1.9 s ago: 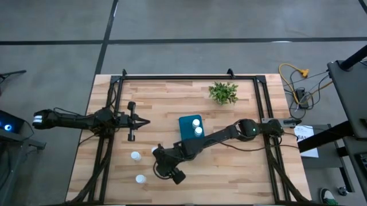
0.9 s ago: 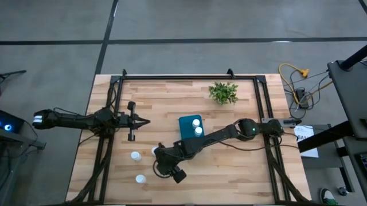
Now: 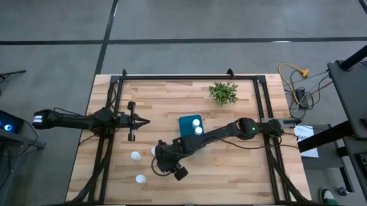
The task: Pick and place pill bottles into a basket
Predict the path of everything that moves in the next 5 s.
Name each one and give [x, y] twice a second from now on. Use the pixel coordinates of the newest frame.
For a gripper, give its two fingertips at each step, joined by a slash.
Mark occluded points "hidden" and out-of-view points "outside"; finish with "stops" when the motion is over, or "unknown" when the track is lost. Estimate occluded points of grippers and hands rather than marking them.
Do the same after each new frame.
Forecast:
white pill bottle: hidden hidden hidden hidden [181, 147] [189, 144] [197, 140] [198, 141] stops
robot's right gripper: [166, 170]/[163, 166] [167, 166]/[164, 161] [167, 161]/[164, 156] [170, 158]/[168, 153] [185, 147]/[183, 141] [193, 143]/[192, 137] [196, 142]/[196, 136] [199, 142]/[199, 137] stops

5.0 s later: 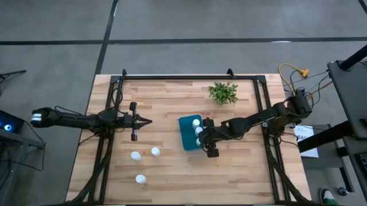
robot's right gripper: [200, 144]/[199, 139] [201, 144]/[201, 138] [201, 144]/[200, 137] [204, 141]/[203, 134] [207, 140]/[207, 133] [208, 139]/[208, 132] [206, 140]/[206, 133] [207, 139]/[207, 133] [207, 138]/[207, 133] [209, 139]/[209, 134] [206, 140]/[206, 135]

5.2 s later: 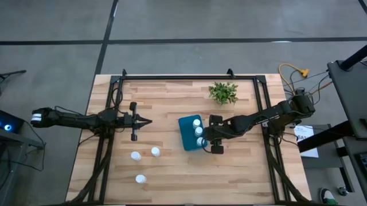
robot's left gripper: [151, 120]/[151, 120] [151, 120]/[151, 120] [151, 120]/[151, 120] [152, 120]/[152, 120] [156, 120]/[156, 123] [158, 123]/[157, 129] [158, 125]/[158, 132] [160, 128]/[160, 134] [163, 136]/[162, 142] [168, 139]/[165, 148] [164, 146]/[160, 156]
robot's right gripper: [208, 139]/[208, 135] [205, 141]/[205, 136] [205, 138]/[205, 133] [199, 126]/[200, 123] [197, 122]/[198, 118] [197, 118]/[198, 115] [211, 122]/[210, 119] [225, 123]/[224, 120] stops

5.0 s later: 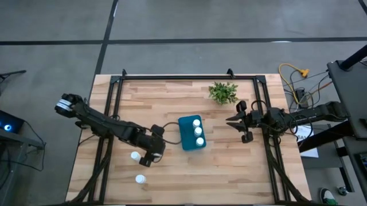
white pill bottle: [155, 152] hidden hidden hidden hidden hidden hidden [177, 130] [181, 127] [186, 125] [187, 124]
robot's left gripper: [165, 146]/[161, 157] [162, 150]/[158, 159] [161, 147]/[157, 157] [160, 148]/[156, 156] [159, 150]/[157, 155] [166, 148]/[163, 153] [172, 136]/[169, 142] [176, 125]/[173, 131] [182, 122]/[180, 127] [187, 119]/[184, 124] [189, 119]/[187, 124]

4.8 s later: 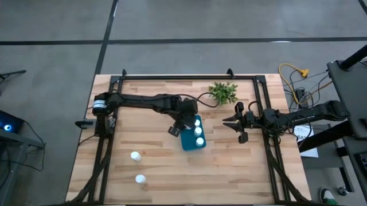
robot's left gripper: [190, 120]/[187, 125] [188, 118]/[186, 123] [187, 119]/[184, 123] [187, 118]/[184, 124] [187, 116]/[184, 123] [190, 116]/[187, 123] [187, 118]/[183, 126] [178, 130]/[174, 138] [165, 141]/[161, 149] [160, 153]/[156, 161] [155, 164]/[150, 173]

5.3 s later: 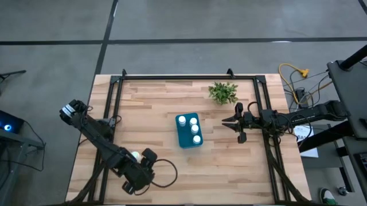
robot's left gripper: [153, 172]/[147, 181] [149, 174]/[144, 183] [146, 179]/[142, 188] [146, 179]/[141, 188] [145, 177]/[140, 186] [144, 176]/[140, 185] [145, 176]/[141, 185] [147, 176]/[143, 184] [145, 178]/[142, 184] [149, 172]/[146, 178] [160, 159]/[156, 165]

